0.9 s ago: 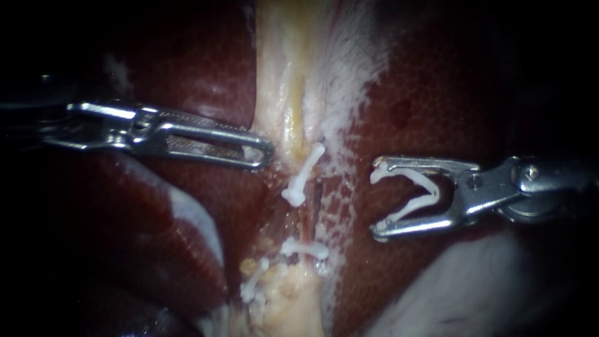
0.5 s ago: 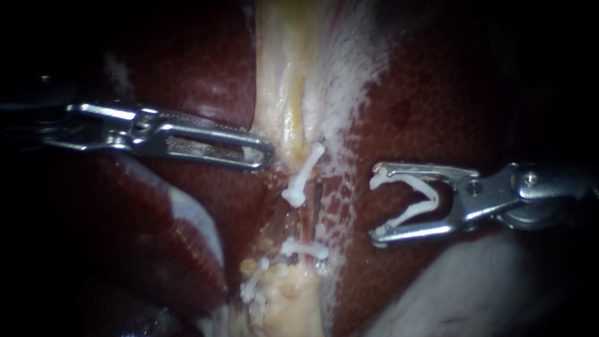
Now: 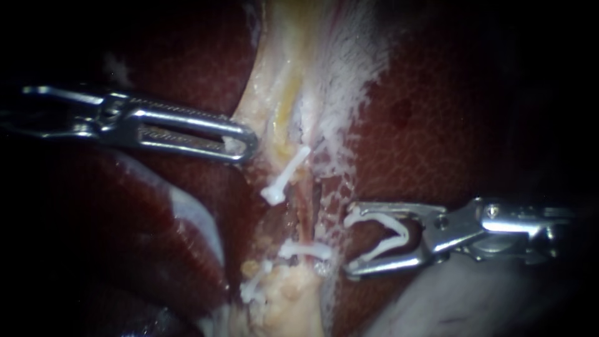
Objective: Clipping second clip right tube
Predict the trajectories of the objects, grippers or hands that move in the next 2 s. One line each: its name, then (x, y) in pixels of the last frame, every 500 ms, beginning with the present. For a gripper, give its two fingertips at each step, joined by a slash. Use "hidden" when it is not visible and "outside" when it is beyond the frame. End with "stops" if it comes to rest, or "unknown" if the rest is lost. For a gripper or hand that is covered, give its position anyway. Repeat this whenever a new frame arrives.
white surgical clip: (378, 238) (347, 252) (321, 269) (310, 277) (304, 270)
gallbladder neck tissue: (280, 89) (271, 104) (266, 110) (264, 103) (262, 95)
left gripper: (254, 139)/(253, 152) (243, 163)/(242, 176) (233, 161)/(233, 175) (227, 143)/(227, 156) (219, 122)/(219, 135)
right gripper: (349, 208)/(347, 272) (322, 222)/(316, 284) (301, 237)/(292, 302) (292, 246)/(282, 311) (283, 244)/(275, 301)

